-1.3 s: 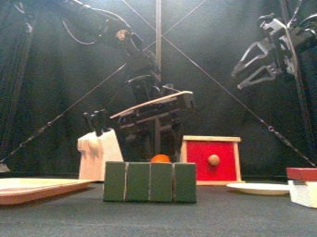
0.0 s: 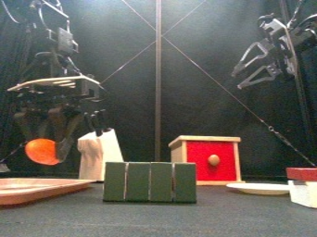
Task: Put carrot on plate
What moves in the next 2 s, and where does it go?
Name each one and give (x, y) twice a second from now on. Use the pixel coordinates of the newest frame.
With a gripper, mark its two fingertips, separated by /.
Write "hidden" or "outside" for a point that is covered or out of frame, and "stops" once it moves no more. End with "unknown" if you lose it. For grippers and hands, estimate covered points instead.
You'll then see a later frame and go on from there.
orange toy carrot: (44, 151) (28, 163) (28, 172) (32, 174) (35, 175)
left gripper: (37, 160)/(61, 162) (22, 172)/(48, 174) (19, 177)/(49, 178) (18, 173)/(52, 171) (19, 170)/(53, 167)

